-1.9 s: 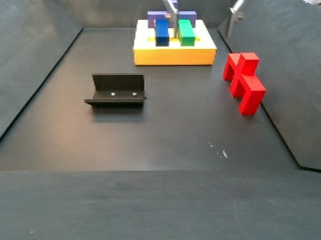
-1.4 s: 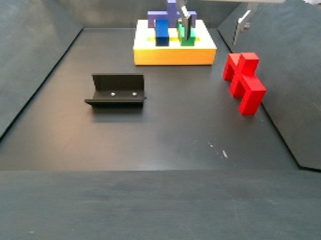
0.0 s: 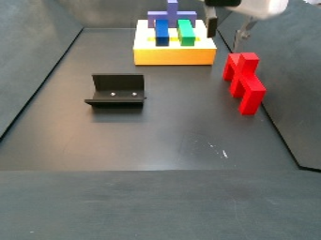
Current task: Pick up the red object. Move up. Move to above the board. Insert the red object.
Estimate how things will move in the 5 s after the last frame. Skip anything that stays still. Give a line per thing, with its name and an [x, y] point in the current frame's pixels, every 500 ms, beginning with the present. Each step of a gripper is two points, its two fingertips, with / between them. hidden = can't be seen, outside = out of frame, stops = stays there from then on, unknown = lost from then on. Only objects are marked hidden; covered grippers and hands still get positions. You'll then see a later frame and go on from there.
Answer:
red three-legged block: [244, 82] [244, 82] [244, 82] [244, 82] [243, 81] [243, 80] [243, 79] [246, 72] [255, 47] [273, 0] hidden
gripper: [211, 37]/[235, 50] [224, 50]/[241, 66] [239, 49]/[252, 65] [240, 56]/[252, 73] [243, 61]/[249, 69] [242, 60]/[248, 67] [245, 60]/[250, 67] [244, 58]/[249, 66] [249, 29]/[256, 35] outside outside

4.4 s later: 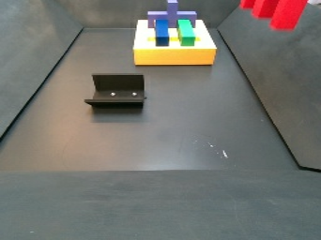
red three-legged block: [273, 0] hidden hidden hidden hidden hidden [177, 1] [175, 5] [175, 9] [176, 12] [175, 15]
gripper: outside outside outside outside outside outside outside outside outside outside [170, 6]/[184, 6]

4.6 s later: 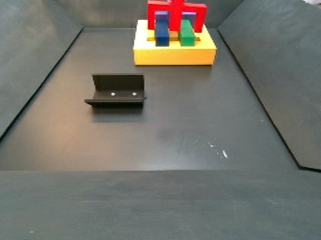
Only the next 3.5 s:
red three-legged block: [176, 12] [175, 16] [174, 20] [174, 24] stops
gripper: outside [170, 8]/[183, 9] [167, 10]/[180, 10] stops

